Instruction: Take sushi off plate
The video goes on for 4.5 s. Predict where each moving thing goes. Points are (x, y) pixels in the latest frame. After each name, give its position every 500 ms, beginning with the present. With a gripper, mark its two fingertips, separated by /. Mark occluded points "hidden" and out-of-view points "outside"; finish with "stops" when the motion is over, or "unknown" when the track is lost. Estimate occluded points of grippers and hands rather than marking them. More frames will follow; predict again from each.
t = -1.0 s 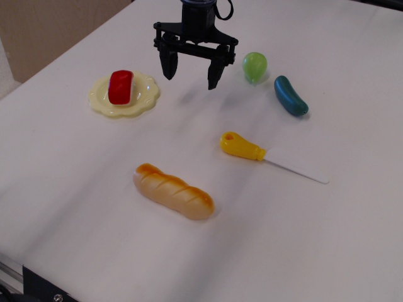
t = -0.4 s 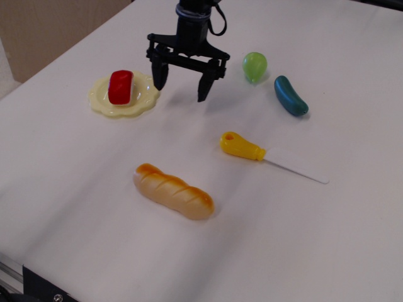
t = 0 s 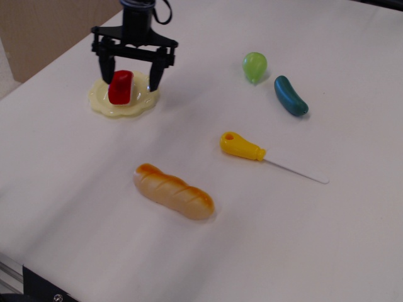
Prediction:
red and white toy sushi: (121, 88) (121, 88) (121, 88) (119, 83) (112, 63) (161, 72) (232, 87) (236, 98) stops
black robot gripper: (109, 84)/(152, 92) (103, 91)/(146, 93) (99, 95)/(141, 97) (104, 91)/(133, 92) (97, 70)/(127, 73) (146, 79)/(175, 84) (217, 93)/(244, 100) (219, 100)/(249, 108) (213, 95)/(256, 106) (210, 72)/(254, 83)

